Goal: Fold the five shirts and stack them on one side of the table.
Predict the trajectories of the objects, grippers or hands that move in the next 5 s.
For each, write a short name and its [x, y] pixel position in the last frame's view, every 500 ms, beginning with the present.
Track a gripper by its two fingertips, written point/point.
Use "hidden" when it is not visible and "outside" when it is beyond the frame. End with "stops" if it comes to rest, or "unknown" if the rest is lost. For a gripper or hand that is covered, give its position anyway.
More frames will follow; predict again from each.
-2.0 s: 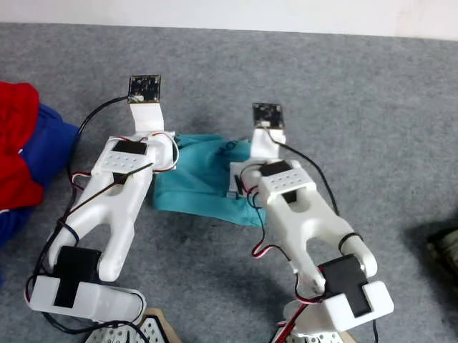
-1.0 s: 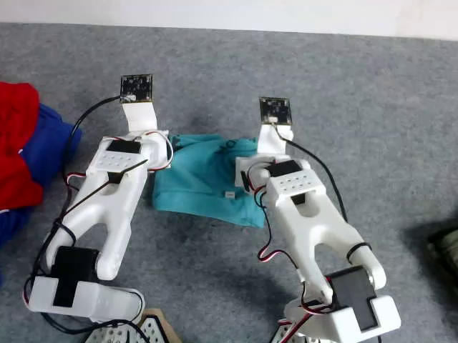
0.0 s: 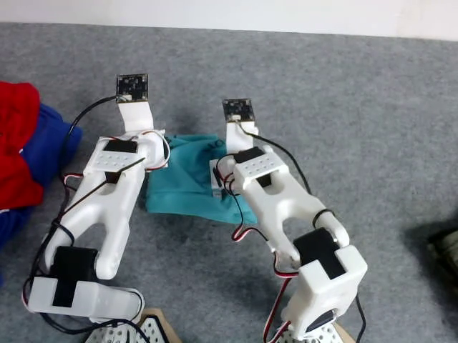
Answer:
teal shirt: [204, 177] [200, 176] [206, 172] [232, 161] [294, 145] [368, 147] [406, 167] [434, 190] [457, 209] hidden [457, 275]
left gripper: [155, 145]/[162, 145] [143, 144]/[150, 144] [141, 144]/[148, 143] [140, 144]/[147, 143] [140, 144]/[147, 143] [146, 149]/[152, 149] [148, 152]/[154, 151] [148, 153]/[155, 152] stops
right gripper: [231, 161]/[225, 162] [229, 155]/[223, 156] [240, 148]/[234, 149] [269, 140]/[264, 139] [330, 130]/[325, 128] [401, 135]/[397, 131] outside outside outside outside outside

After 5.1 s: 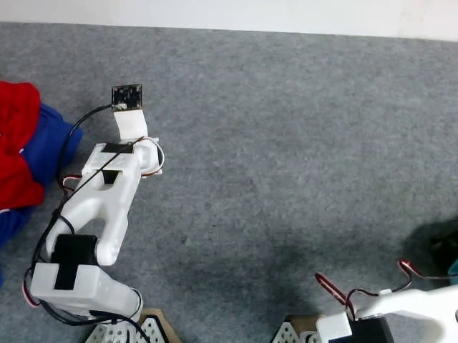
teal shirt: [457, 275] [457, 287] hidden hidden hidden hidden hidden hidden hidden hidden hidden

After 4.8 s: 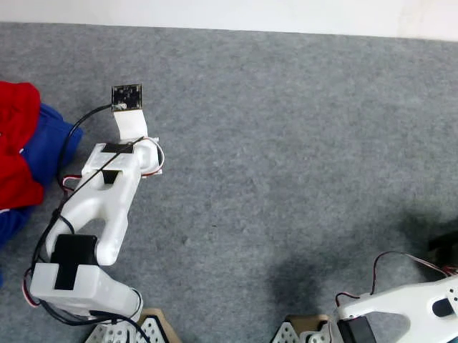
teal shirt: hidden hidden [457, 314] [457, 305] [457, 295] [457, 291] stops
red shirt: [11, 145] [11, 145] [11, 145] [11, 145] [11, 145] [11, 145] [11, 145] [11, 145] [11, 145] [11, 145] [69, 148]
left gripper: [150, 155]/[156, 154] [150, 155]/[156, 154] [150, 155]/[156, 154] [144, 153]/[151, 152] [139, 151]/[146, 149] [85, 149]/[97, 142] [18, 149]/[39, 134] [1, 142]/[18, 124] [2, 141]/[21, 124] [5, 141]/[10, 136] [58, 122]/[64, 118]
right gripper: outside outside outside outside [447, 233]/[444, 228] [406, 206]/[402, 202] [356, 171]/[351, 169] [331, 188]/[324, 185] [330, 191]/[323, 188] stops

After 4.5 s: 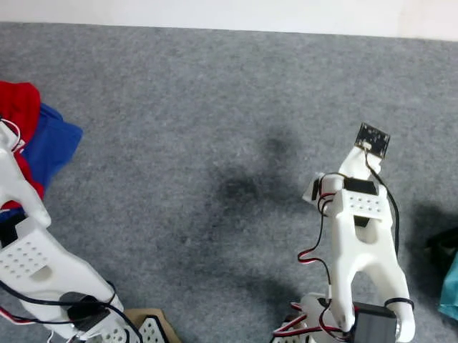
red shirt: [11, 145] [69, 148] [127, 151] [173, 155] [170, 163] [169, 162] [171, 161] [176, 161] stops
left gripper: [5, 141]/[10, 136] [58, 122]/[64, 118] [112, 102]/[118, 100] [148, 94]/[160, 91] [114, 131]/[144, 123] [85, 170]/[98, 165] [88, 175]/[99, 171] [112, 157]/[130, 151] [129, 138]/[154, 131] [118, 132]/[144, 121] [108, 145]/[128, 134]
right gripper: [330, 191]/[323, 188] [329, 192]/[322, 189] [328, 194]/[321, 191] [327, 195]/[320, 192] [327, 195]/[320, 192] [326, 197]/[319, 194] stops

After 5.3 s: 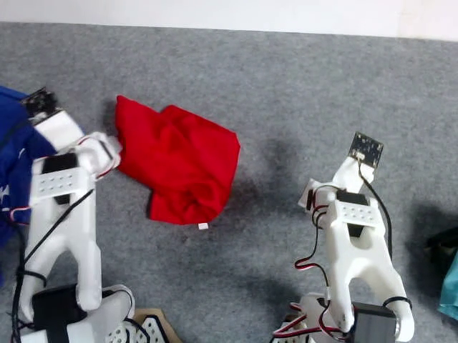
red shirt: [177, 160] [178, 159] [179, 157] [190, 161] [203, 166] [217, 171] stops
left gripper: [106, 151]/[119, 144] [150, 140]/[160, 136] [194, 129]/[201, 128] [195, 140]/[215, 139] [186, 158]/[223, 156] [176, 175]/[230, 172] [164, 195]/[216, 193] [156, 208]/[200, 206] [156, 207]/[187, 206] [155, 207]/[174, 205] [155, 206]/[163, 204]
right gripper: [323, 198]/[316, 195] [322, 198]/[314, 195] [320, 197]/[312, 194] [320, 198]/[313, 196] [321, 200]/[314, 197] [323, 201]/[315, 198] [310, 201]/[303, 199] [300, 201]/[293, 199] [298, 203]/[291, 201] [296, 204]/[290, 203] [295, 205]/[289, 204]

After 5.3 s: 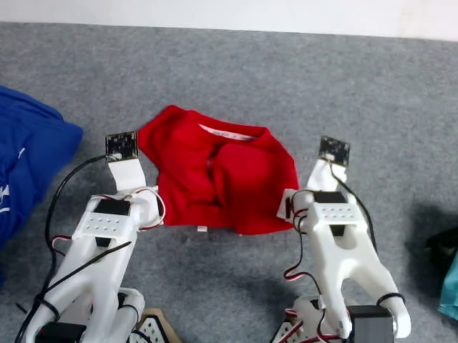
red shirt: [220, 172] [225, 174] [241, 166] [243, 166] [245, 166] [246, 166] [246, 166] [243, 157] [242, 164] stops
left gripper: [154, 206]/[160, 204] [150, 202]/[155, 201] [151, 205]/[184, 197] [161, 208]/[190, 202] [171, 210]/[197, 207] [176, 212]/[190, 212] [178, 208]/[185, 208] [160, 171]/[167, 169] [136, 156]/[142, 152] [154, 178]/[160, 176] [172, 201]/[177, 200]
right gripper: [294, 206]/[289, 204] [324, 199]/[319, 197] [368, 187]/[364, 183] [369, 186]/[365, 182] [370, 185]/[367, 181] [371, 185]/[367, 181] [371, 185]/[367, 181] [370, 185]/[366, 181] [367, 184]/[364, 180] stops

